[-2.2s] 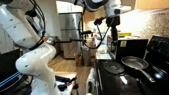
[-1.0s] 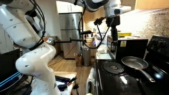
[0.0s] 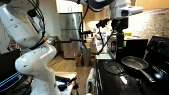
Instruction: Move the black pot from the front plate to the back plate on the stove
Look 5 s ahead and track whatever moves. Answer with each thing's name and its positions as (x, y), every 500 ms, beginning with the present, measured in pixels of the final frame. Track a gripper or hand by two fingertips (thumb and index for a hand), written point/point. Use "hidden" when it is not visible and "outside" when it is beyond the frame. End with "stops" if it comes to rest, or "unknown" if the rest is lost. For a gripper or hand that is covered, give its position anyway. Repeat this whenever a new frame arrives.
black robot gripper: (120, 59)/(117, 55) (124, 69)/(121, 64) (128, 78)/(125, 72) (133, 87)/(128, 80) outside outside outside outside outside outside outside
human hand on the left: (15, 47)/(13, 49) (15, 47)/(13, 50) (15, 47)/(13, 50) (15, 47)/(13, 50) outside outside outside outside (16, 47)/(15, 50) (20, 47)/(19, 51) (20, 48)/(19, 51)

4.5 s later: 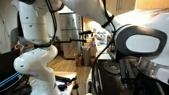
human hand on the left: (20, 47)/(19, 51) (20, 48)/(19, 51) (20, 49)/(20, 52) (21, 49)/(20, 52) (21, 49)/(20, 52) (20, 48)/(19, 51) (19, 47)/(18, 50) (18, 47)/(17, 50) (16, 46)/(16, 49) (14, 45)/(14, 48) (12, 44)/(13, 48)

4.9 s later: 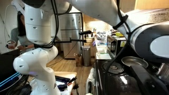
human hand on the left: (12, 44)/(13, 47) (13, 45)/(14, 48) (15, 46)/(15, 49) (15, 46)/(15, 49) (15, 47)/(14, 50) (13, 46)/(12, 50) (11, 46)/(10, 49) (9, 43)/(9, 47) (8, 44)/(8, 47) (7, 46)/(7, 49) (8, 47)/(8, 51)

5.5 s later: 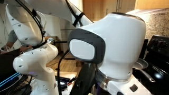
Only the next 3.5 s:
human hand on the left: (6, 49)/(5, 52) (4, 49)/(2, 52) (3, 49)/(2, 52) (7, 48)/(6, 51) (10, 46)/(9, 50) (10, 42)/(10, 45) (10, 36)/(10, 40) (14, 32)/(15, 36)

